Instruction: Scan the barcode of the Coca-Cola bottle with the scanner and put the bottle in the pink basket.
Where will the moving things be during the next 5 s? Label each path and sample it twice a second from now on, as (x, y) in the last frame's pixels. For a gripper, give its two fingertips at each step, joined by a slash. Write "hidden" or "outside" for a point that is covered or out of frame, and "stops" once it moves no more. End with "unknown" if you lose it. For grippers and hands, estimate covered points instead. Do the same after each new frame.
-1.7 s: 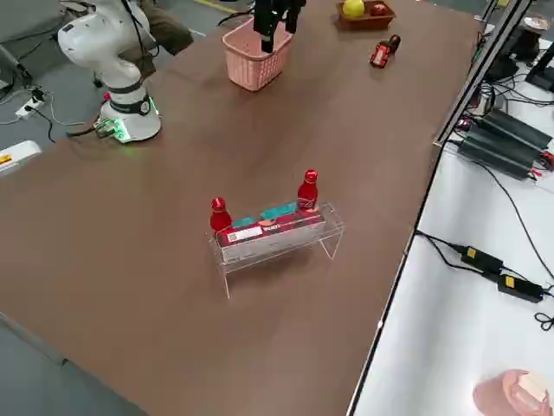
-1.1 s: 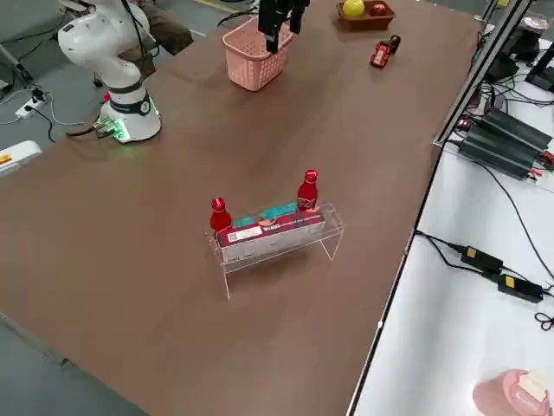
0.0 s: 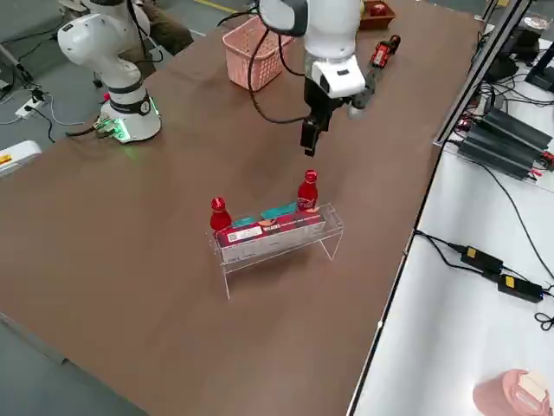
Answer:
red Coca-Cola bottle: (307, 196) (307, 196) (307, 196) (307, 196) (307, 197) (307, 197) (307, 192) (306, 182) (305, 172) (314, 128) (325, 97)
red and black barcode scanner: (385, 51) (385, 51) (385, 51) (385, 51) (385, 51) (385, 51) (385, 51) (385, 51) (385, 51) (389, 48) (396, 43)
robot's left gripper: outside (424, 5)/outside (417, 23)/(399, 15) (408, 33)/(392, 25) (404, 39)/(388, 32) (405, 39)/(388, 32) (402, 42)/(386, 36) (401, 46)/(385, 40) (398, 50)/(384, 45) (394, 51)/(388, 48) (407, 40)/(399, 37)
robot's right gripper: (310, 153)/(323, 130) (305, 175)/(317, 154) (310, 183)/(321, 164) (308, 188)/(317, 171) (308, 187)/(314, 176) (307, 188)/(312, 179) (308, 188)/(312, 179) (311, 174)/(315, 166) (308, 154)/(313, 146) (318, 100)/(322, 93) (323, 84)/(327, 77)

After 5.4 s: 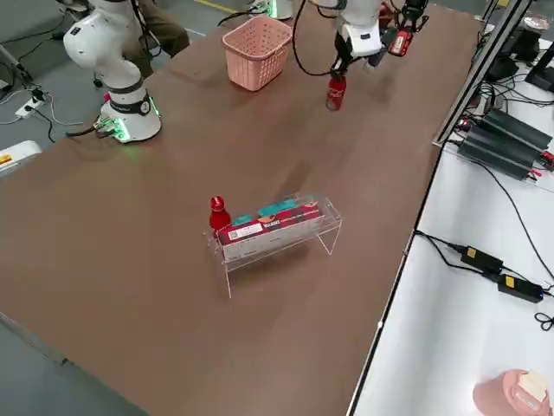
red Coca-Cola bottle: (336, 90) (352, 76) (361, 65) (362, 62) (364, 61) (366, 60) (368, 58) (348, 52) (329, 47) (311, 41) (293, 35)
red and black barcode scanner: (404, 38) (398, 39) (394, 39) (394, 39) (394, 39) (394, 38) (395, 38) (393, 38) (392, 37) (389, 44) (386, 50)
robot's left gripper: (409, 40)/(400, 38) (401, 45)/(393, 43) (400, 41)/(392, 39) (396, 44)/(388, 42) (397, 44)/(389, 42) (397, 44)/(389, 42) (397, 44)/(389, 41) (398, 44)/(389, 41) (398, 44)/(389, 42) (401, 48)/(393, 45) (399, 50)/(392, 47)
robot's right gripper: (338, 79)/(343, 71) (356, 59)/(362, 52) (357, 60)/(363, 53) (359, 55)/(364, 48) (359, 53)/(364, 45) (360, 54)/(365, 46) (364, 51)/(369, 43) (358, 52)/(363, 45) (329, 35)/(334, 28) outside outside

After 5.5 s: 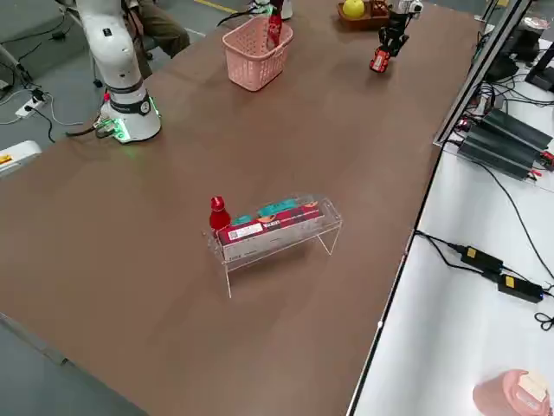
red Coca-Cola bottle: (274, 29) (268, 39) (267, 44) (267, 47) stops
robot's left gripper: (392, 54)/(386, 52) (393, 54)/(387, 51) (394, 55)/(387, 52) (394, 55)/(387, 53) (403, 53)/(388, 48) (434, 22)/(419, 16) outside outside outside outside outside
robot's right gripper: (275, 16)/(279, 12) (267, 29)/(270, 26) (269, 31)/(275, 26) (284, 19)/(295, 10) (309, 19)/(326, 8) (308, 53)/(323, 37) (290, 57)/(308, 41) (272, 60)/(294, 43) (277, 54)/(298, 36) (277, 45)/(298, 27) (274, 47)/(295, 30)

